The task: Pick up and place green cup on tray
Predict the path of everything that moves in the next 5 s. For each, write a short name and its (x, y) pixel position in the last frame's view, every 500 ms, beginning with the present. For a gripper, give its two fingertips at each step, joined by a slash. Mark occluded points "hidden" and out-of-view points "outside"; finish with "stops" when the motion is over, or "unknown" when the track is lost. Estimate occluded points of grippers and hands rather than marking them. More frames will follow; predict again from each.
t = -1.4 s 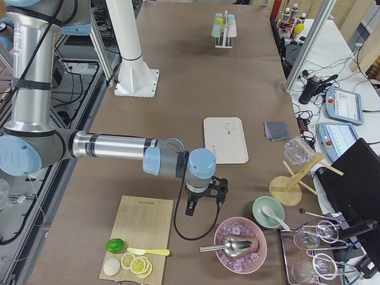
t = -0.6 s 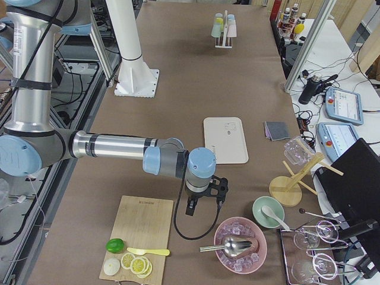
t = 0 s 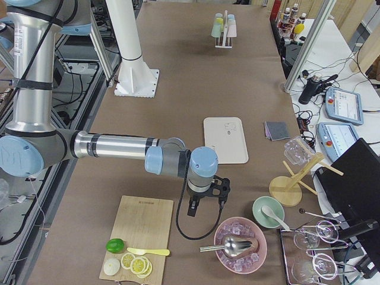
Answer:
robot's left gripper: outside/(219, 0) outside/(219, 0) outside/(220, 1) outside/(220, 0) outside outside outside outside/(211, 2) (213, 6)/(205, 11) (210, 12)/(201, 18) (213, 17)/(202, 23)
robot's right gripper: (197, 190)/(192, 211) (198, 189)/(194, 210) (199, 189)/(194, 210) (197, 189)/(194, 210) (197, 188)/(195, 208) (213, 176)/(213, 196) (223, 161)/(223, 179) (225, 151)/(226, 168) (224, 152)/(226, 168) (226, 155)/(227, 167) (227, 158)/(228, 167)

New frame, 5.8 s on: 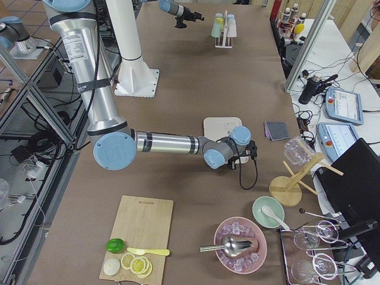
cream rectangular tray: (226, 140) (226, 140) (226, 140) (225, 139) (225, 138) (226, 127) (226, 108) (224, 96) (219, 87) (215, 80) (215, 82)
robot's left gripper: (203, 21)/(196, 22) (203, 26)/(198, 23) (202, 31)/(198, 26) (205, 31)/(202, 26) (208, 31)/(205, 26) (211, 31)/(208, 26) (214, 33)/(210, 28) (217, 31)/(213, 26) (220, 30)/(216, 25) stops
robot's right gripper: (228, 159)/(229, 166) (228, 159)/(229, 166) (228, 160)/(229, 166) (228, 160)/(229, 166) (229, 162)/(229, 162) (231, 154)/(231, 155) (231, 132)/(231, 133) (227, 108)/(227, 109) (219, 96)/(219, 96) (216, 96)/(216, 97) (216, 100)/(216, 100)

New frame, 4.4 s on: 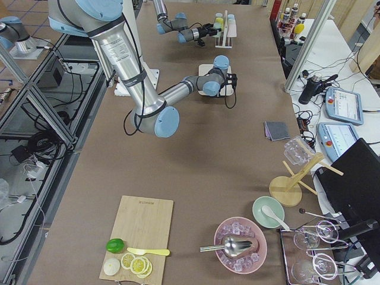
pale green cup: (216, 30) (217, 30) (217, 30) (217, 30) (218, 29) (218, 26) (217, 23) (216, 19) (216, 18) (216, 18) (213, 19)
robot's left gripper: (221, 31)/(217, 26) (221, 32)/(217, 27) (222, 32)/(217, 27) (222, 30)/(219, 27) (223, 29)/(219, 26) (222, 27)/(219, 24) (222, 24)/(218, 20) (221, 21)/(218, 18) (221, 16)/(218, 13) (221, 16)/(217, 15) (219, 16)/(214, 19)
robot's right gripper: (217, 96)/(217, 96) (216, 99)/(216, 100) (218, 100)/(218, 106) (228, 102)/(229, 115) (237, 120)/(239, 135) (233, 152)/(235, 169) (219, 173)/(218, 194) (211, 191)/(209, 213) (206, 198)/(203, 220) stops

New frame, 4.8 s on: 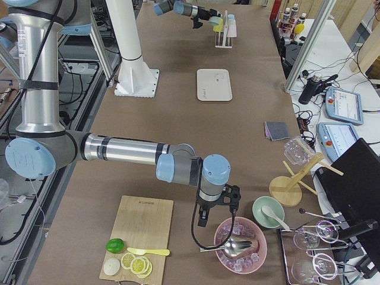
pale green cup: (214, 19) (210, 20) (205, 20) (202, 24) (200, 36) (199, 48) (202, 52) (207, 54) (211, 56) (217, 62) (222, 68)
robot's left gripper: (220, 17)/(216, 20) (217, 9)/(212, 14) (212, 12)/(206, 18) (209, 26)/(201, 32) (206, 41)/(198, 46) (204, 57)/(195, 60) (201, 60)/(192, 62) (202, 57)/(193, 59) (215, 63)/(208, 65) (224, 67)/(218, 70) (227, 74)/(221, 77)
robot's right gripper: (205, 200)/(202, 222) (205, 201)/(201, 223) (205, 202)/(202, 224) (205, 202)/(202, 224) (206, 201)/(203, 223) (207, 200)/(204, 222) (212, 197)/(210, 219) (212, 197)/(210, 219) (210, 200)/(207, 223) (207, 206)/(204, 229) (207, 207)/(203, 230)

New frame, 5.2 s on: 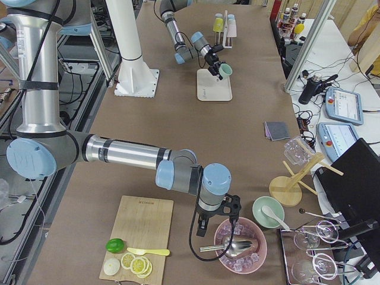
pale green cup: (224, 71) (221, 74) (218, 77) (216, 78) stops
robot's left gripper: (228, 78)/(222, 81) (227, 81)/(220, 85) (222, 84)/(215, 87) (220, 84)/(212, 88) (220, 84)/(212, 88) (220, 84)/(212, 88) (220, 84)/(213, 88) (220, 83)/(212, 87) (220, 83)/(212, 87) (221, 81)/(211, 86) (220, 79)/(210, 84)

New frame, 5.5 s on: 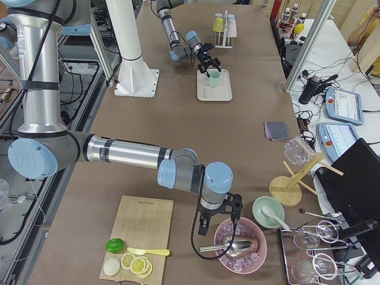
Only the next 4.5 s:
robot's left gripper: (220, 74)/(209, 78) (217, 67)/(206, 71) (217, 59)/(206, 64) (218, 58)/(208, 65) (223, 54)/(214, 60) (230, 29)/(224, 35) (233, 5)/(229, 10) outside/(227, 2) outside outside

